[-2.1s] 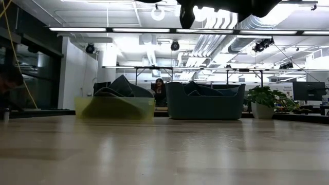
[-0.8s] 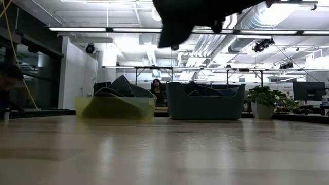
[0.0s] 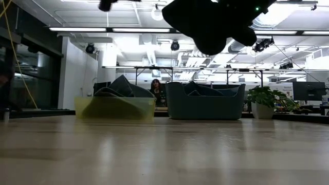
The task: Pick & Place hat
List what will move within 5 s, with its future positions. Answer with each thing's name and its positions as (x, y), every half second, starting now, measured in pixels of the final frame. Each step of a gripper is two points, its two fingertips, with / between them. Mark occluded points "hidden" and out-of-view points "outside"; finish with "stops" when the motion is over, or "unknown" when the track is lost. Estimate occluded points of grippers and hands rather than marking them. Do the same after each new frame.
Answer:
dark cap: (197, 23) (198, 32) (199, 40) (199, 41) (198, 42) (197, 43) (196, 44) (195, 44) (195, 43) (194, 43) (193, 46)
robot's left gripper: outside (163, 16)/outside (166, 26)/(171, 8) (163, 41)/(169, 24) (166, 42)/(172, 26) (175, 48)/(179, 31) (175, 47)/(179, 30) (178, 47)/(183, 30) (180, 41)/(182, 35) (181, 40)/(181, 39) (180, 39)/(180, 39)
robot's right gripper: (215, 39)/(215, 39) (217, 43)/(217, 43) (221, 48)/(221, 48) (218, 51)/(218, 51) (217, 51)/(217, 51) (216, 52)/(216, 52) (215, 53)/(215, 53) (213, 51)/(213, 51) (212, 51)/(212, 51) stops

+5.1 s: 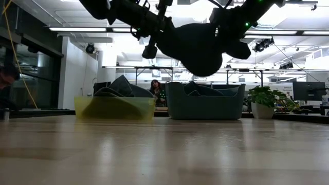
dark cap: (193, 47) (187, 52) (192, 25) (199, 2) (196, 1) hidden hidden hidden hidden hidden hidden
robot's left gripper: (180, 39)/(180, 39) (181, 33)/(181, 33) (185, 11)/(185, 11) outside outside outside outside outside outside outside outside
robot's right gripper: (213, 55)/(212, 49) (227, 56)/(228, 47) (229, 33)/(234, 42) outside/(218, 12) outside outside/(213, 1) outside outside outside outside outside

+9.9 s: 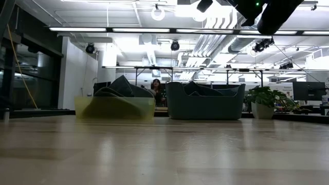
dark cap: hidden hidden hidden (167, 26) (172, 44) (195, 56) (193, 67) (196, 78) (202, 81) (207, 84) (211, 86)
teal plastic bin: (205, 102) (205, 102) (205, 102) (205, 102) (205, 102) (205, 102) (205, 102) (205, 102) (209, 102) (212, 102) (212, 102)
robot's left gripper: outside outside outside outside outside outside (122, 1)/outside outside outside stops
robot's right gripper: outside outside outside (185, 17)/(185, 17) (188, 40)/(188, 40) (207, 46)/(207, 46) (205, 58)/(205, 58) (204, 75)/(204, 75) (211, 87)/(211, 87) (211, 82)/(213, 84) (216, 66)/(223, 72)

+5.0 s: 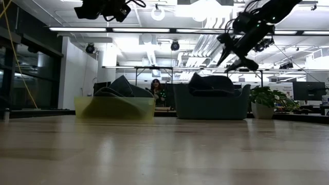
robot's left gripper: outside outside outside outside outside outside outside outside (73, 26)/(71, 22) (61, 16)/(58, 11) (42, 3)/outside
robot's right gripper: (216, 66)/(223, 72) (214, 64)/(214, 65) (220, 88)/(220, 88) (223, 95)/(223, 95) (218, 59)/(218, 59) (218, 41)/(218, 41) (224, 36)/(224, 36) (231, 35)/(231, 35) (229, 33)/(229, 33) (228, 33)/(228, 33) (227, 35)/(227, 35)

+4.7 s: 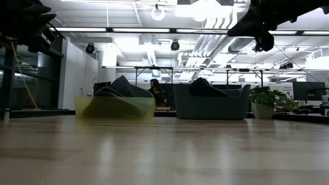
robot's left gripper: (56, 14)/(53, 9) (34, 9)/(30, 2) outside outside outside outside (39, 3)/outside outside outside (42, 17)/(36, 16) (59, 26)/(55, 25)

